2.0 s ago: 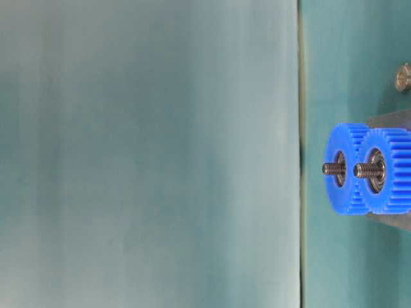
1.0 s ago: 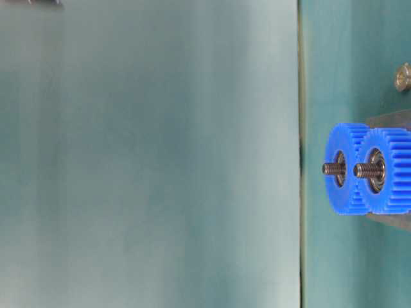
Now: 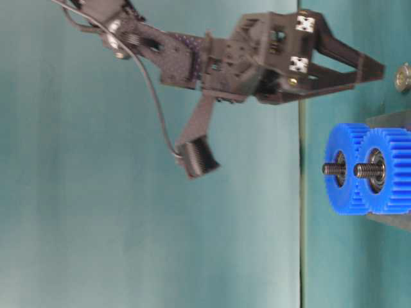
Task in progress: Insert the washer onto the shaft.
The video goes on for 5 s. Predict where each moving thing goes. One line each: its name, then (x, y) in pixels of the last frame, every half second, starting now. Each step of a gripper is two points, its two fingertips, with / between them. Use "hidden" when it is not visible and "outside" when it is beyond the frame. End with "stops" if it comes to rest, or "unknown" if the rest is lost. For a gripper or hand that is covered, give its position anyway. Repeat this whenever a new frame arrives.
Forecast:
metal washer: (404, 78) (404, 78) (404, 78) (404, 78) (404, 78) (362, 101) (309, 132) (322, 165) (331, 168) (334, 168) (337, 169)
robot's right gripper: (381, 80)/(346, 92) (406, 93)/(368, 98) outside/(381, 88) outside/(383, 86) outside/(397, 82) (387, 79)/(374, 79) (306, 138)/(298, 136) (319, 173)/(310, 171) (329, 176)/(319, 173) (332, 177)/(323, 174) (333, 182)/(309, 174)

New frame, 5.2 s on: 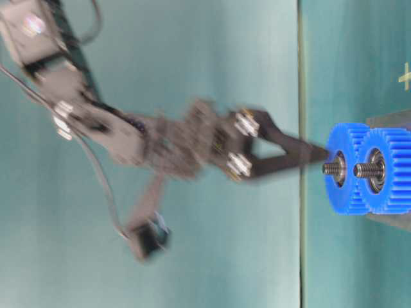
metal washer: hidden hidden hidden hidden hidden hidden hidden (326, 140) (331, 154) (342, 171) (351, 164)
robot's right gripper: (326, 165)/(304, 159) (356, 79)/(327, 87) outside/(403, 71) outside outside outside outside (345, 110)/(333, 110) (330, 177)/(318, 174) (344, 181)/(330, 179) (354, 179)/(340, 177)

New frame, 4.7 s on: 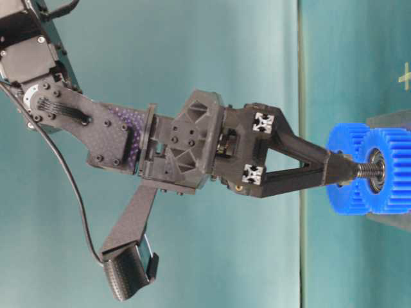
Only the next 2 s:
metal washer: (346, 169) (355, 161) (363, 152) (362, 163) (362, 169)
robot's right gripper: (348, 180)/(334, 178) (354, 180)/(340, 177) (363, 163)/(348, 162) (358, 179)/(343, 176) (364, 186)/(349, 183)

